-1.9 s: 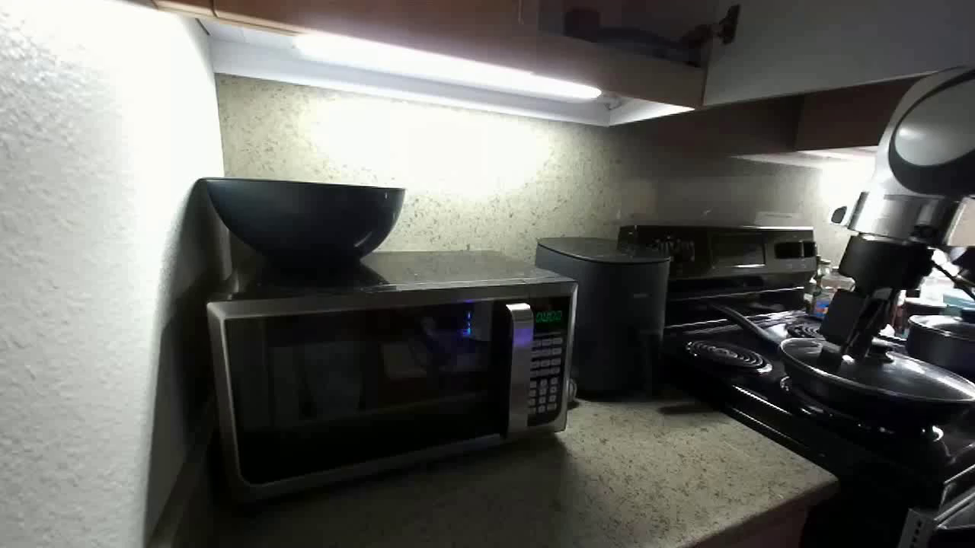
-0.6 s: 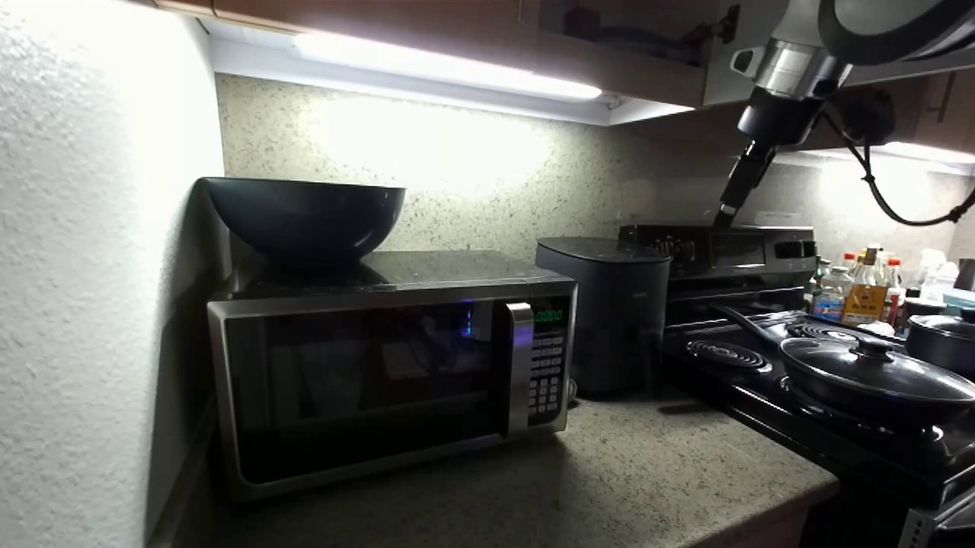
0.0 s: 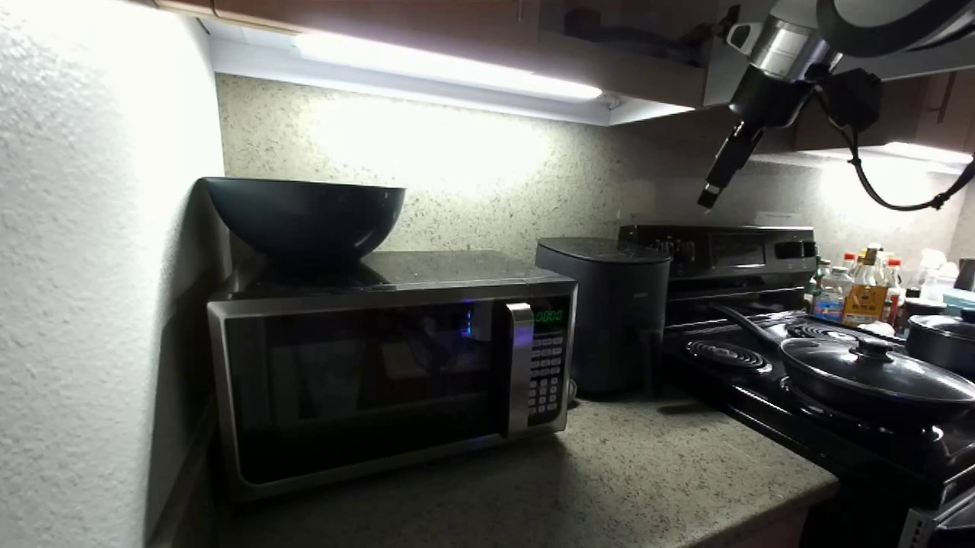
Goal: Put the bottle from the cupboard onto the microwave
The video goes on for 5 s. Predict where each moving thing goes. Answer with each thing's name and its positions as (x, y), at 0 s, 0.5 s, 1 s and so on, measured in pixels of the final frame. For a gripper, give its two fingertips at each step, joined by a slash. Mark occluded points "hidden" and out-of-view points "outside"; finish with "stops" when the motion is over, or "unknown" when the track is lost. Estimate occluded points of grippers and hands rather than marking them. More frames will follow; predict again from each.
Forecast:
robot gripper: (702, 204)/(707, 209) (661, 81)/(666, 87) (658, 24)/(663, 30) outside outside outside outside outside outside outside outside

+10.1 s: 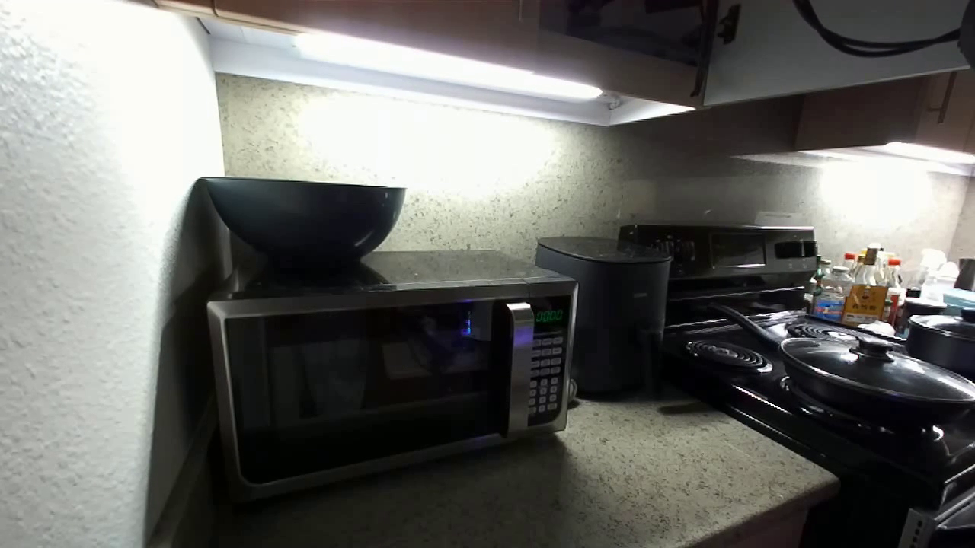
clear bottle with amber liquid: (583, 8) (602, 2) (603, 3) (598, 6) (613, 5) (625, 5) (625, 5) (620, 8) (619, 30) (617, 76) (607, 102)
robot gripper: (570, 12)/(602, 8) outside outside outside outside outside outside outside (597, 36)/(637, 35) (598, 94)/(635, 93) (588, 122)/(624, 120)

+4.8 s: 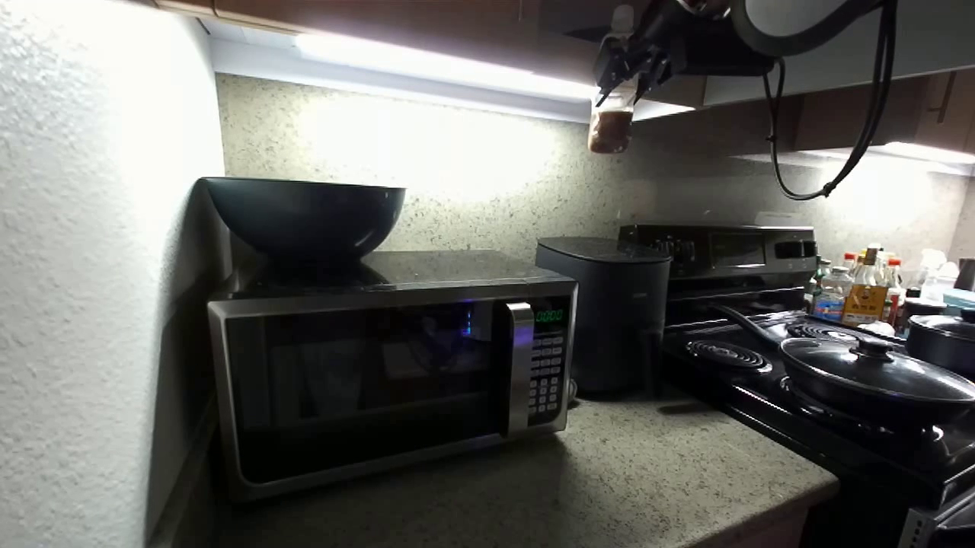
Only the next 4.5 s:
clear bottle with amber liquid: (615, 84) (594, 129) (561, 156) (526, 182) (525, 182) (522, 184) (485, 218) (466, 222) stops
robot gripper: (596, 104)/(632, 102) (576, 149)/(612, 146) (542, 174)/(578, 170) (507, 196)/(542, 193) (507, 199)/(540, 196) (505, 203)/(537, 200) (468, 227)/(501, 223) (449, 230)/(487, 227) (449, 245)/(498, 236) (481, 224)/(534, 213)

